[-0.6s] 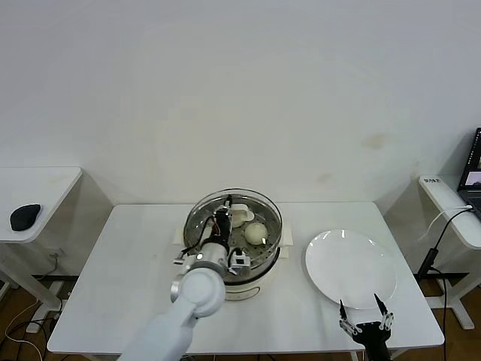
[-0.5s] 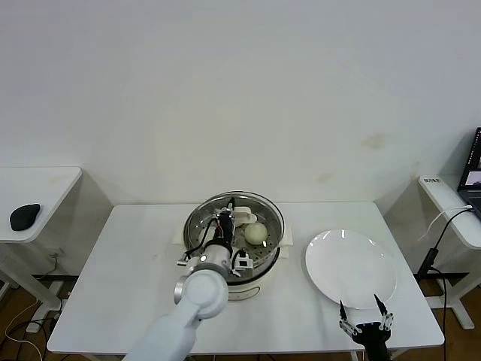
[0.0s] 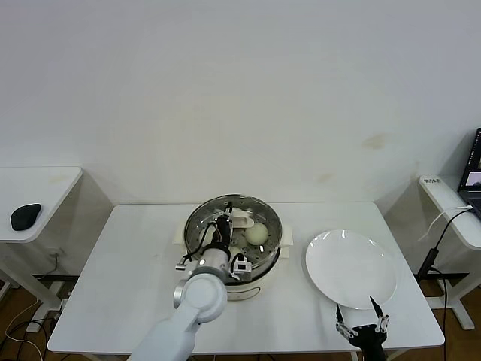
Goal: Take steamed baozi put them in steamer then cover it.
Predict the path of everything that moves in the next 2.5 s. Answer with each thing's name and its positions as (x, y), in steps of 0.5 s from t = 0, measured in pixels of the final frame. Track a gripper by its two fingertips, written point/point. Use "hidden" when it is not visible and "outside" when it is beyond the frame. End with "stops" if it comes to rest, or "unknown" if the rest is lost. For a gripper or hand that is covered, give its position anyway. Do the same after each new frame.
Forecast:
robot's left gripper: (230, 202)/(231, 204) (229, 202)/(229, 204) (226, 198)/(229, 211) (204, 203)/(217, 226) (142, 228)/(177, 242) (114, 271)/(151, 273)
robot's right gripper: (370, 298)/(338, 303) (368, 299)/(337, 305) (366, 300)/(334, 306) (365, 301)/(333, 307) (357, 298)/(325, 305) (344, 300)/(313, 309)

